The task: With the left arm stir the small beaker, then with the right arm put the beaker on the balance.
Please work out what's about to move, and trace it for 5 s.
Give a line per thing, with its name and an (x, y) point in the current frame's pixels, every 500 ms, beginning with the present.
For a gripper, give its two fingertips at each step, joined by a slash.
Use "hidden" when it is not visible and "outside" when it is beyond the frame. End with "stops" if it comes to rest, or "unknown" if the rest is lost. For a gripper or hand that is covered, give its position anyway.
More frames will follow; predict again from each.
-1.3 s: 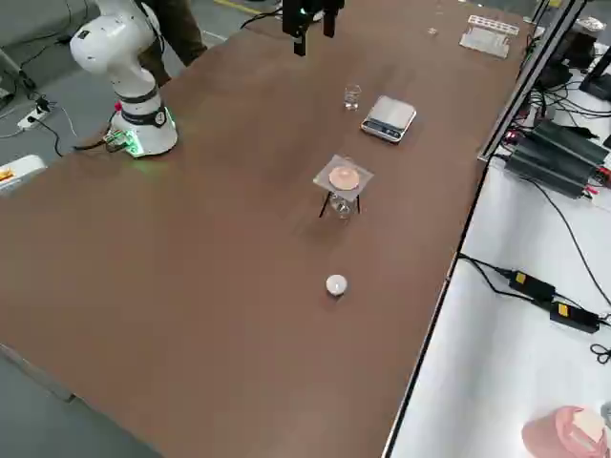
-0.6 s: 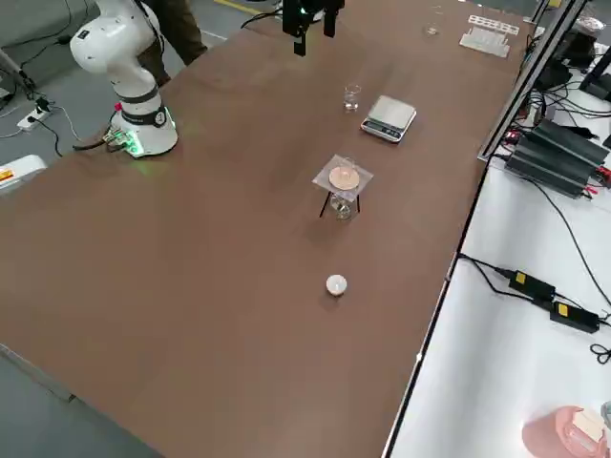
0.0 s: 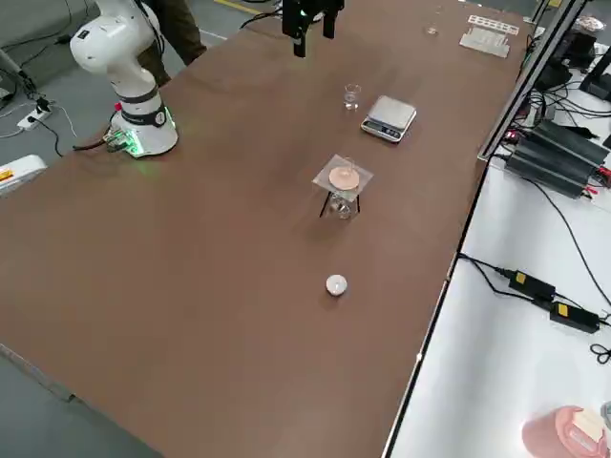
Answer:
glass stirring rod: hidden hidden hidden (404, 35) (382, 55) (359, 75) (358, 82) (358, 85) stops
robot's left gripper: outside outside outside (407, 20)/(412, 23) (374, 49)/(379, 51) (361, 59)/(365, 59) (359, 68)/(363, 68) (358, 70)/(361, 70) (359, 73)/(362, 74) stops
robot's right gripper: (300, 54)/(327, 37) (301, 54)/(327, 36) (301, 54)/(327, 36) (300, 55)/(326, 37) (300, 55)/(327, 37) (301, 54)/(327, 37) (304, 51)/(329, 34) (304, 51)/(328, 35) (302, 52)/(327, 36) (310, 55)/(334, 39) (313, 71)/(336, 54)

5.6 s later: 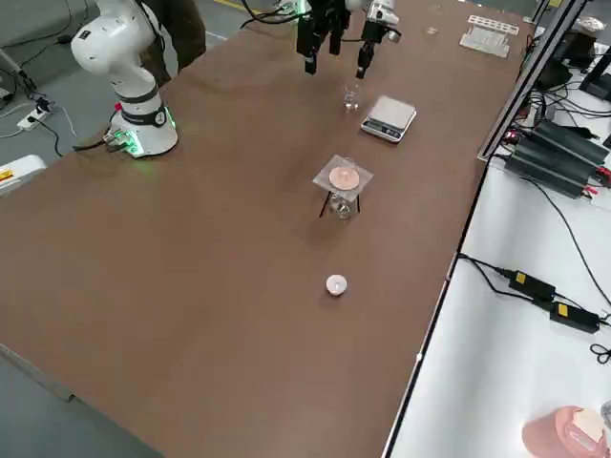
robot's left gripper: (358, 76)/(359, 76) (359, 76)/(360, 76) (359, 76)/(359, 76) (356, 75)/(357, 75) (357, 75)/(357, 75) (357, 69)/(358, 69) (358, 59)/(358, 59) (356, 60)/(356, 60) (351, 60)/(351, 60) (350, 71)/(350, 71) (355, 79)/(355, 78)

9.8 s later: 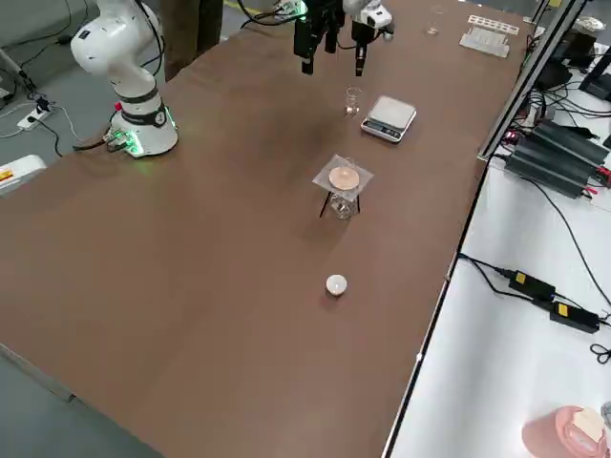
glass stirring rod: (357, 87) (361, 80) (364, 73) (378, 48) (394, 19) hidden hidden hidden hidden hidden (438, 11)
robot's left gripper: (357, 74)/(357, 72) (356, 70)/(356, 69) (363, 59)/(363, 58) (384, 29)/(384, 28) (426, 1)/(426, 0) outside outside outside outside outside outside
robot's right gripper: (308, 71)/(329, 52) (307, 71)/(328, 52) (307, 71)/(328, 52) (306, 71)/(327, 51) (306, 70)/(327, 50) (305, 70)/(327, 50) (307, 67)/(328, 47) (313, 61)/(332, 41) (323, 50)/(338, 26) (334, 41)/(339, 17) (358, 29)/(349, 2)

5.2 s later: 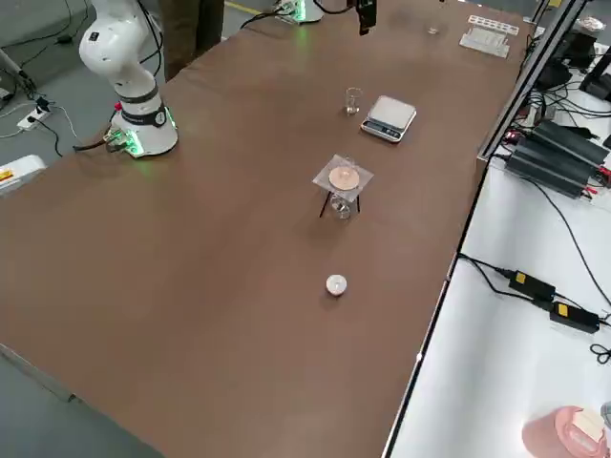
robot's right gripper: (363, 31)/(351, 4) (362, 49)/(347, 24) (377, 60)/(360, 36) (375, 76)/(356, 57) (369, 82)/(349, 65) (363, 85)/(343, 70) (354, 92)/(334, 78) (348, 102)/(328, 90) (354, 111)/(335, 99) (360, 112)/(341, 100) (360, 108)/(341, 96)

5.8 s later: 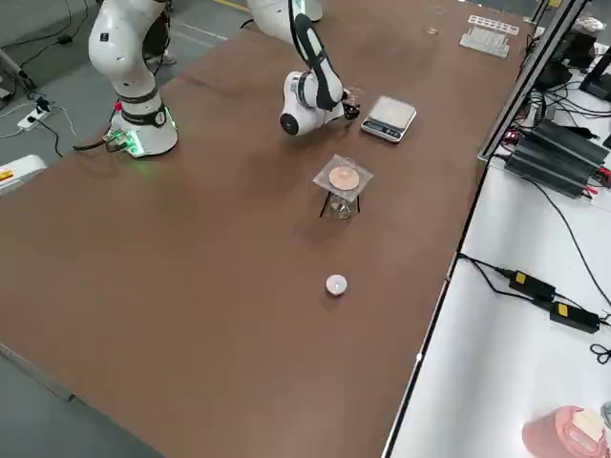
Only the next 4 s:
small glass beaker: (353, 100) (353, 100) (353, 100) (353, 100) (353, 99) (365, 90) (376, 82) (385, 83) (393, 92)
robot's right gripper: (358, 107)/(339, 95) (358, 104)/(339, 92) (359, 101)/(340, 90) (361, 100)/(344, 88) (360, 99)/(348, 91) (362, 97)/(350, 90) (380, 80)/(368, 73) (396, 76)/(384, 68) (401, 91)/(389, 83)

